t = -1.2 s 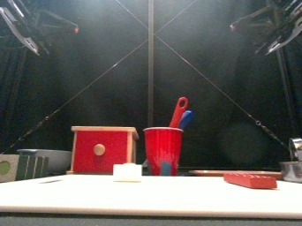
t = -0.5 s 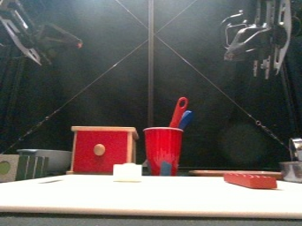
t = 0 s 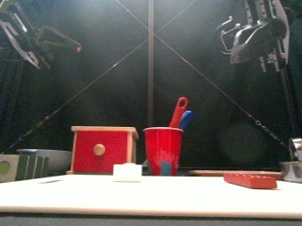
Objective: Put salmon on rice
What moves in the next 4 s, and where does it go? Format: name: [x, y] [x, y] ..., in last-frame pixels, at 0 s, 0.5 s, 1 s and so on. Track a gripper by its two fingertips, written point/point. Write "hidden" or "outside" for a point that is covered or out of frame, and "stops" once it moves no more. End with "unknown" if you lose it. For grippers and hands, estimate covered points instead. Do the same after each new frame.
red toy salmon slice: [250, 181] [250, 181] [250, 181] [251, 181] [233, 169] [176, 145] [133, 139] [132, 146] [131, 152]
left gripper: [79, 49]/[78, 48] [77, 54]/[76, 53] [74, 65]/[73, 64] [73, 69]/[72, 68] [73, 70]/[72, 69] [72, 74]/[71, 73] [70, 80]/[69, 79] [69, 82]/[68, 81] [69, 83]/[68, 82]
right gripper: [233, 60]/[235, 60] [236, 99]/[240, 99] [235, 132]/[253, 137] [236, 163]/[262, 165] [219, 170]/[246, 170] [164, 143]/[188, 147] [123, 138]/[144, 144] [122, 145]/[143, 150] [120, 151]/[142, 157]

